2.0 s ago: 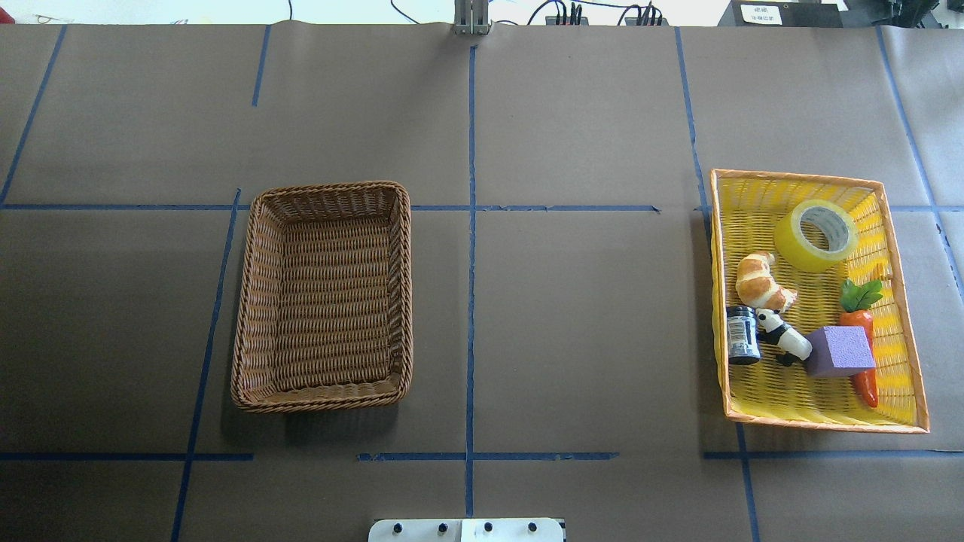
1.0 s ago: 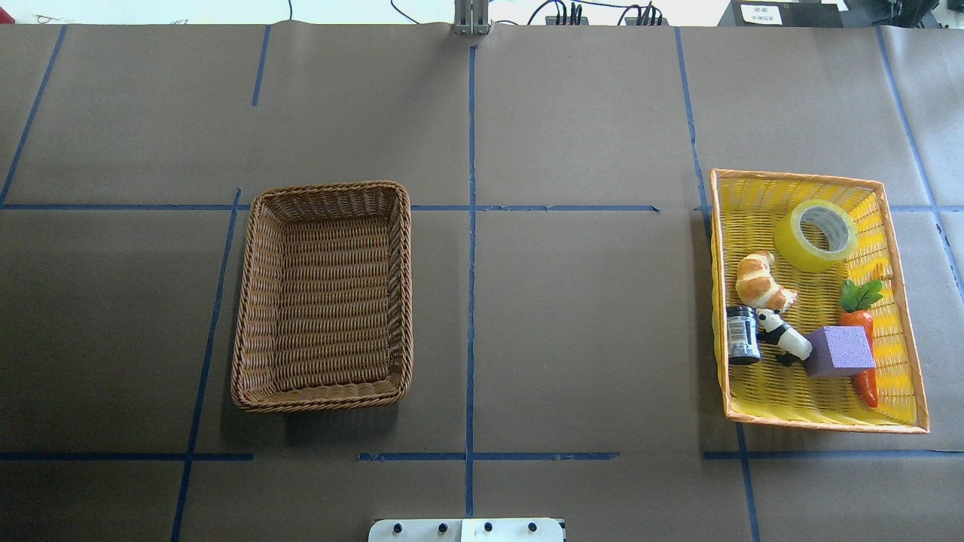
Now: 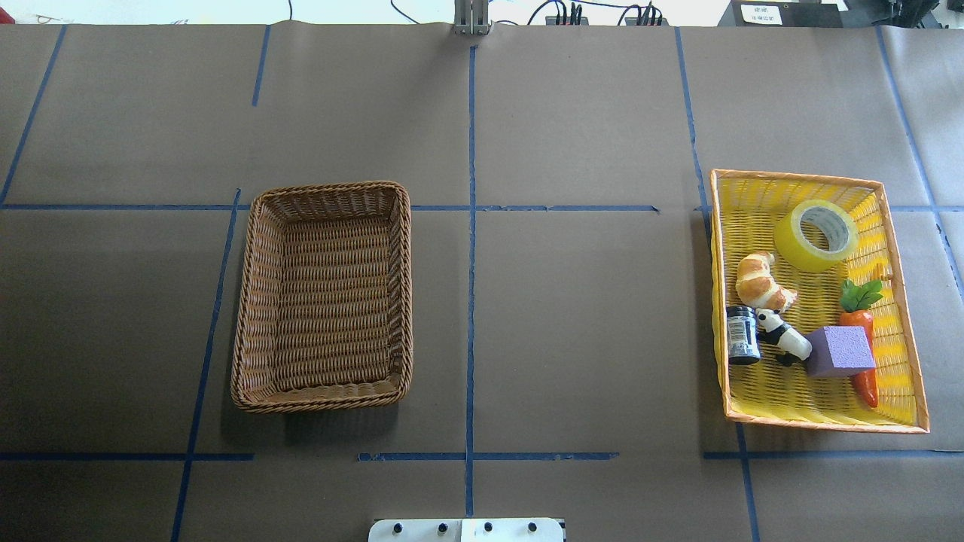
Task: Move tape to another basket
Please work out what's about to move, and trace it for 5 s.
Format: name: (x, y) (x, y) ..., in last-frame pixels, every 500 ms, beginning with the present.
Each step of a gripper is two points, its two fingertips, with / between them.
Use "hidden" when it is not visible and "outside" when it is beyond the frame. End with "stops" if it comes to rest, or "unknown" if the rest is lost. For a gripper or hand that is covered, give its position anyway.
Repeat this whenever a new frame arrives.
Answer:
yellow tape roll: (816, 235) (816, 235) (816, 235) (816, 235) (816, 235) (816, 235) (816, 241) (828, 216) (760, 210) (690, 205) (619, 201)
robot's left gripper: outside outside outside outside outside outside outside outside outside outside outside/(29, 183)
robot's right gripper: outside (940, 203)/outside (861, 222)/(913, 223) (825, 221)/(875, 221) (813, 233)/(862, 233) (811, 243)/(859, 242) (827, 245)/(839, 245) (841, 221)/(851, 221) (834, 186)/(844, 188) (728, 191)/(738, 195) (635, 218)/(645, 223)

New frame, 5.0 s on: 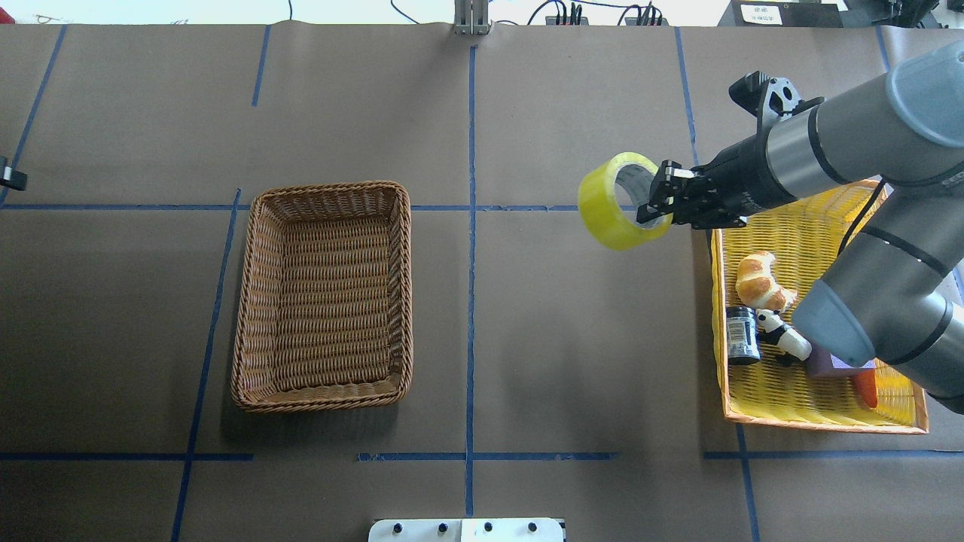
yellow tape roll: (624, 200) (531, 225) (484, 253) (456, 278) (440, 294) (421, 316) (402, 340) (396, 343) (397, 329) (378, 327) (355, 327)
robot's left gripper: outside/(21, 182) (100, 204)/(144, 184) (197, 222)/(221, 175) (255, 218)/(254, 145) (315, 247)/(296, 159) (374, 301)/(359, 213) (394, 314)/(380, 225) (401, 316)/(386, 227) (409, 326)/(397, 249) (409, 292)/(409, 292) (373, 277)/(373, 276)
robot's right gripper: (639, 216)/(649, 221) (545, 242)/(554, 249) (494, 272)/(500, 280) (463, 300)/(469, 309) (446, 313)/(452, 322) (424, 335)/(430, 344) (410, 358)/(417, 367) (407, 363)/(414, 371) (406, 358)/(413, 367) (404, 340)/(430, 374) (410, 327)/(441, 371)

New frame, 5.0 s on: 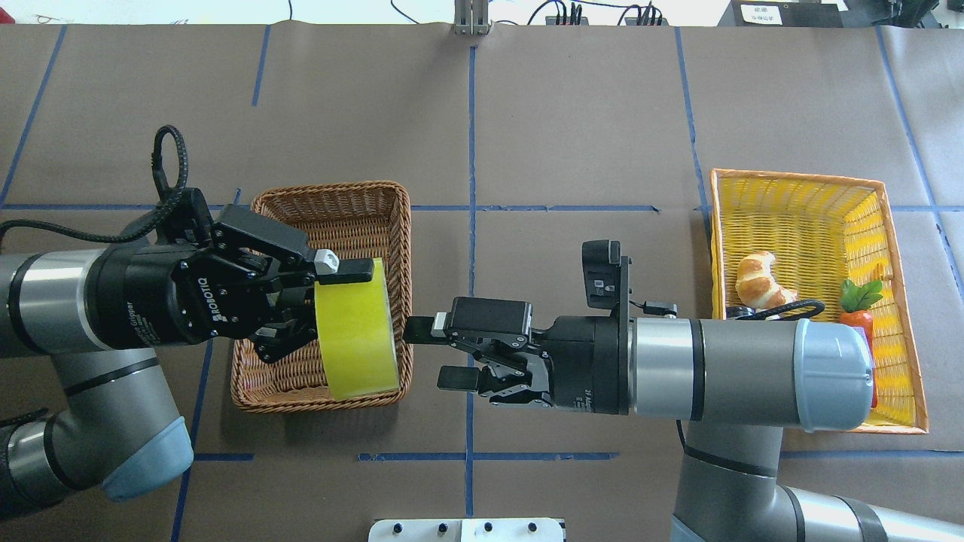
yellow tape roll: (356, 328) (342, 311) (329, 294) (316, 279) (318, 288) (319, 297) (324, 295) stops
robot's left gripper: (376, 280)/(376, 279) (340, 247)/(340, 247) (358, 255)/(359, 255) (350, 261)/(351, 261) (346, 281)/(347, 281) (353, 298)/(354, 299) (328, 285)/(360, 288) (236, 255)/(298, 262) (71, 229)/(133, 244) outside outside
robot's right gripper: (409, 328)/(440, 372) (441, 260)/(480, 303) (514, 217)/(569, 244) (611, 193)/(674, 200) (712, 167)/(779, 161) (809, 149)/(873, 140) (851, 146)/(913, 139) (914, 164)/outside outside outside outside

